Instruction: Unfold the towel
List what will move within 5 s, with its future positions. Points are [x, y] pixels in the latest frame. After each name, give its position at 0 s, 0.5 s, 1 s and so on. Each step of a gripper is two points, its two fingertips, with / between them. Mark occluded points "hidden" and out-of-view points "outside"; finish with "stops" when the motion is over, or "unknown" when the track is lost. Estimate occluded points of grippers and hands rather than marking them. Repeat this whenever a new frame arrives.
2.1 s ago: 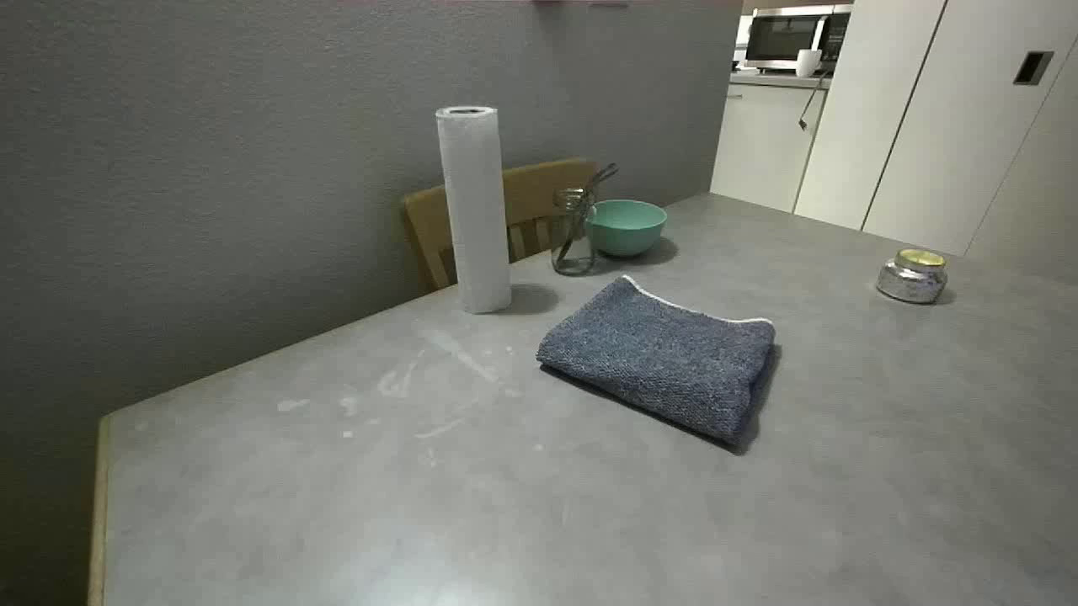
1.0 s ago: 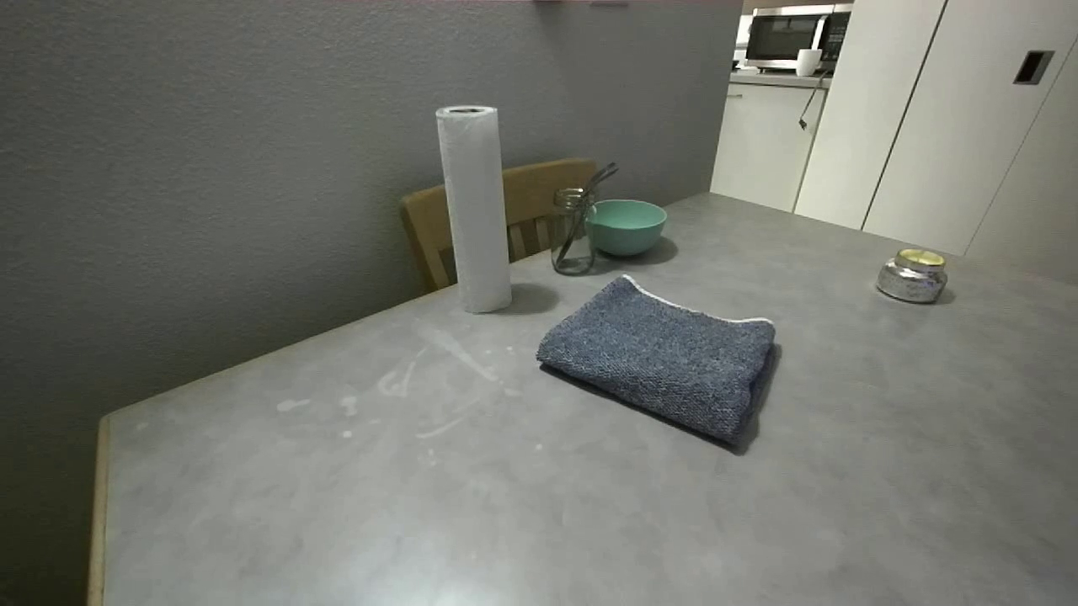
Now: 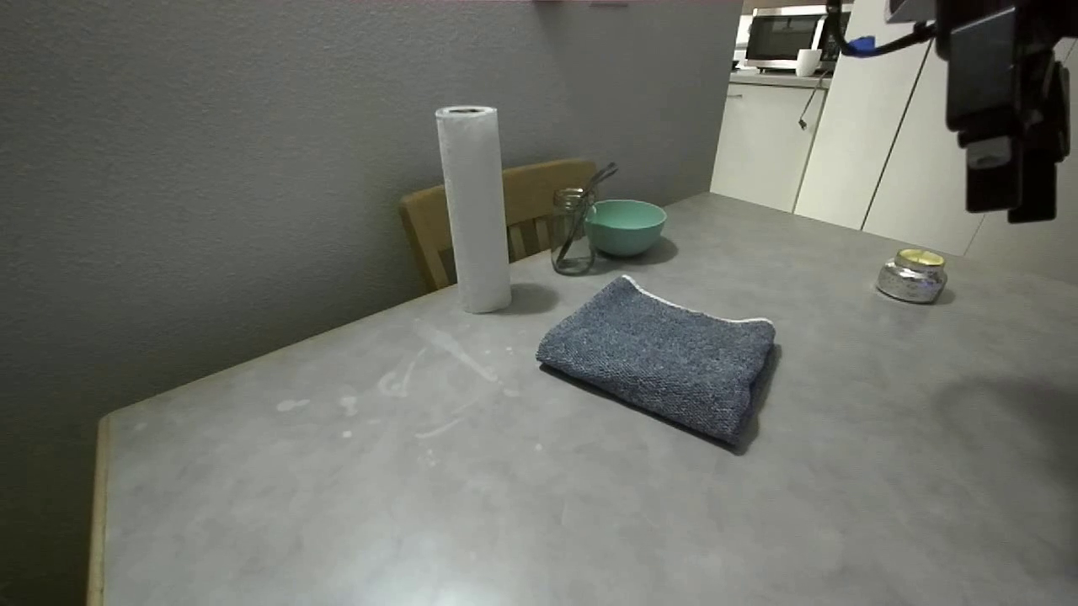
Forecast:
gripper: [1024, 219]/[993, 209] [924, 295]/[863, 273] [855, 314]/[791, 285] [839, 321]/[775, 293] [831, 331]/[767, 317] [825, 331]/[764, 318] [816, 331]/[757, 318] [799, 341]/[751, 329] [779, 338]/[747, 329] [765, 331]/[739, 318] [758, 341]/[734, 319]

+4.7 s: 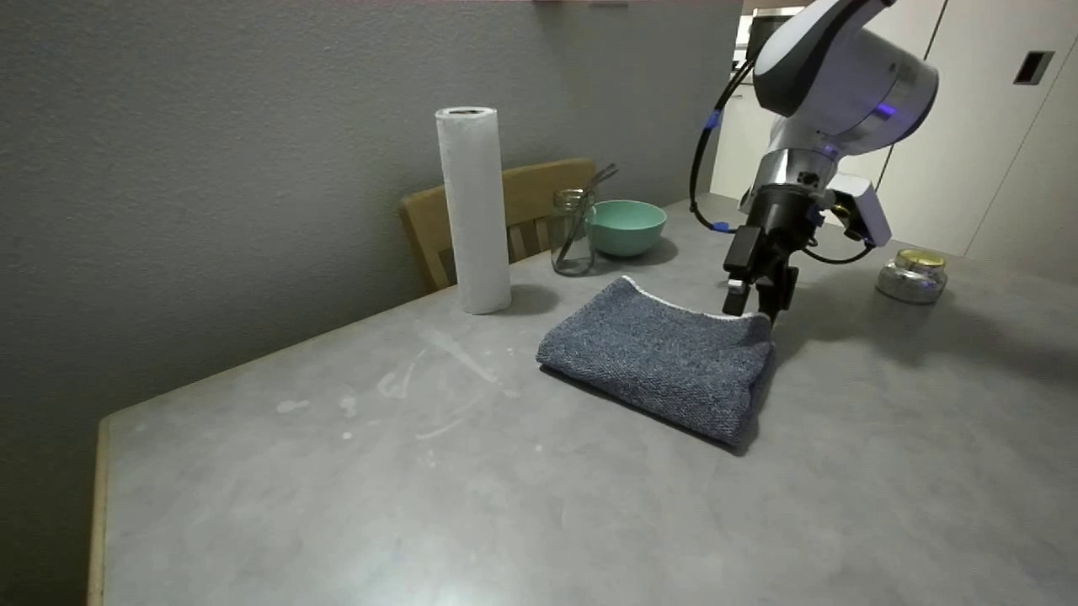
blue striped towel: [662, 357] [657, 358] [649, 360] [648, 360] [647, 359] [647, 364] [648, 368] [648, 371] [645, 374] [648, 390] [651, 406]
gripper: [761, 336]/[737, 319] [753, 344]/[731, 324] [739, 341]/[729, 332] [729, 333]/[726, 331] [707, 322]/[704, 320] [689, 338]/[687, 337] [683, 360]/[680, 360] [667, 356]/[665, 357] [639, 359]/[637, 360] [655, 424]/[654, 427] [682, 464]/[682, 468]

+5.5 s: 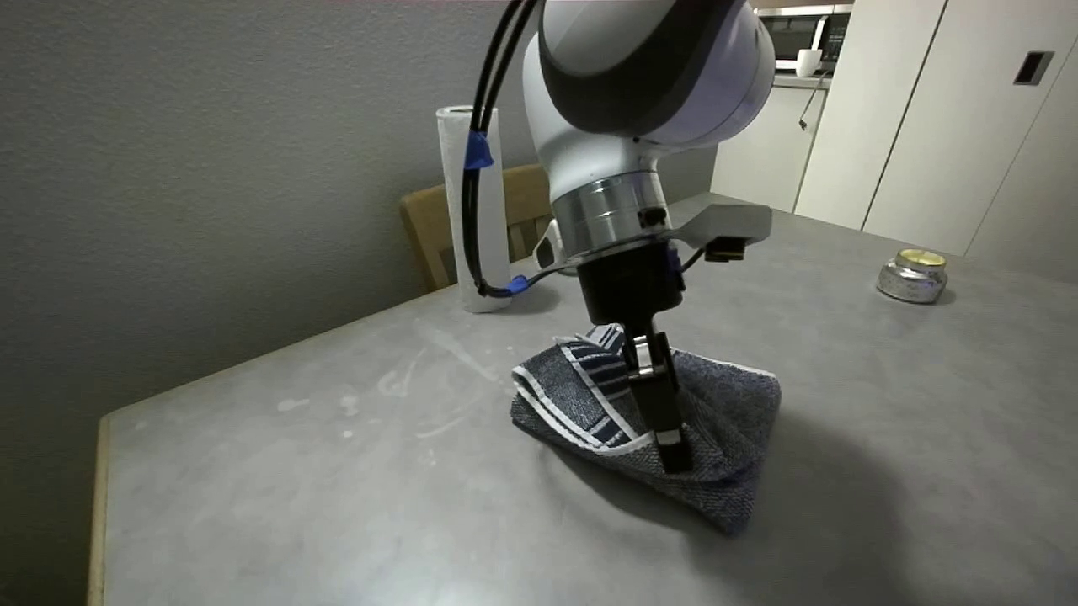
blue striped towel: [653, 421] [651, 431] [649, 442] [632, 462] [638, 487] [652, 500] stops
gripper: [677, 464]/[678, 468] [661, 455]/[662, 460] [652, 485]/[654, 491] [665, 519]/[671, 525] [766, 547]/[777, 551] [766, 532]/[843, 559] [707, 457]/[800, 489] [673, 358]/[706, 383] [685, 327]/[696, 347] [684, 337]/[683, 349] [676, 354]/[674, 356]

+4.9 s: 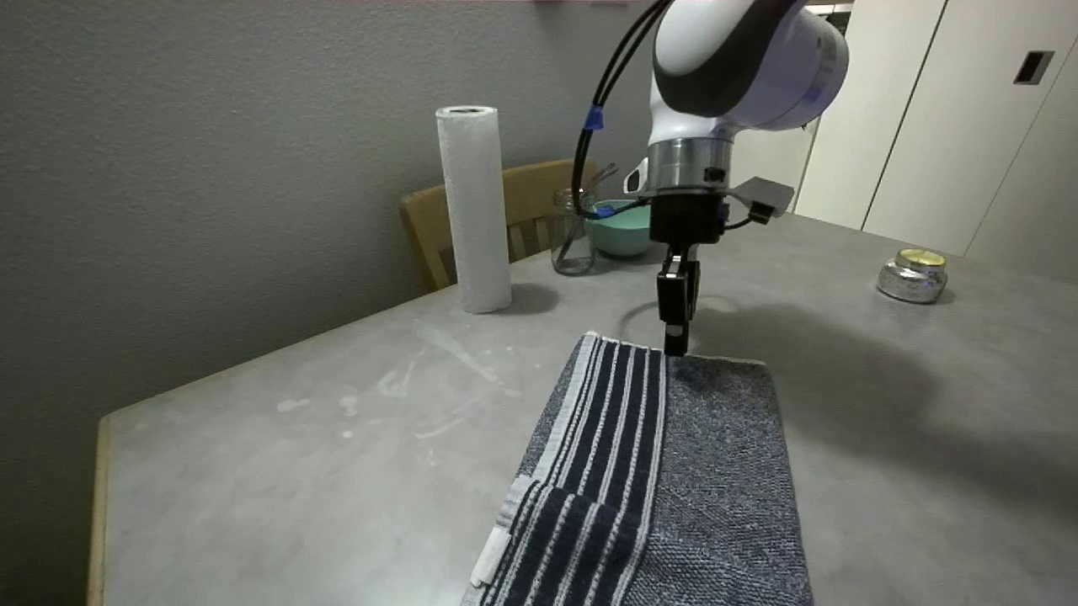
blue striped towel: [650, 498] [650, 498] [651, 496] [654, 477] [661, 430] [668, 383] [670, 367] stops
gripper: [678, 352]/[676, 356] [668, 360]/[668, 360] [667, 369]/[667, 369] [673, 344]/[673, 344] [706, 299]/[706, 299] [731, 288]/[726, 288] [736, 287]/[699, 287] [721, 288]/[666, 293] [697, 300]/[642, 310] [672, 303]/[618, 321] [652, 301]/[599, 324]

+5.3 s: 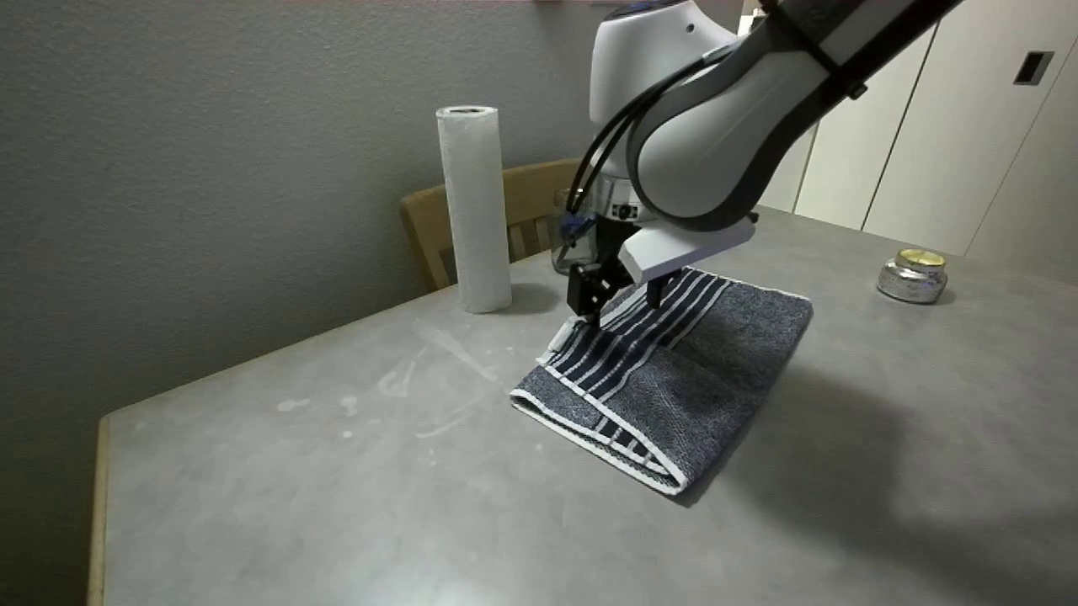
gripper: [649, 305]/[596, 329] [626, 312]/[574, 341] [633, 337]/[583, 373] [647, 351]/[601, 389] [651, 353]/[606, 393] [651, 353]/[606, 393] [647, 354]/[602, 395] [637, 334]/[589, 377] [620, 335]/[568, 380] [619, 358]/[568, 406] [620, 361]/[571, 410]

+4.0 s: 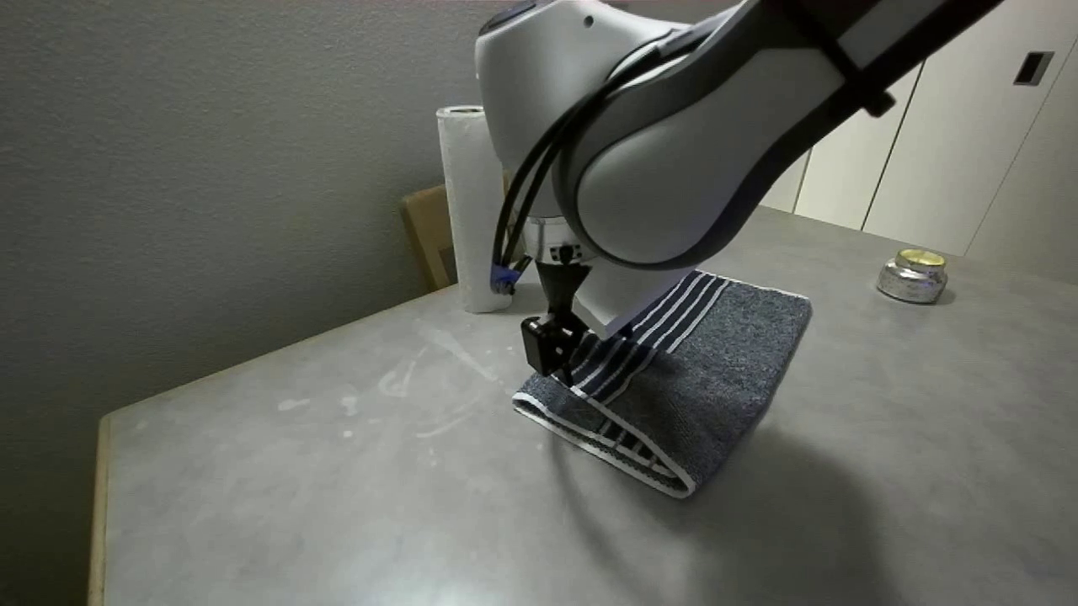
gripper: [620, 335]/[568, 380] [619, 358]/[568, 406] [620, 361]/[571, 410] [620, 353]/[573, 403] [622, 348]/[575, 397] [627, 346]/[580, 395] [630, 346]/[585, 395] [617, 360]/[593, 386] [600, 375]/[599, 376] [589, 394]/[588, 395] [578, 410]/[577, 411]

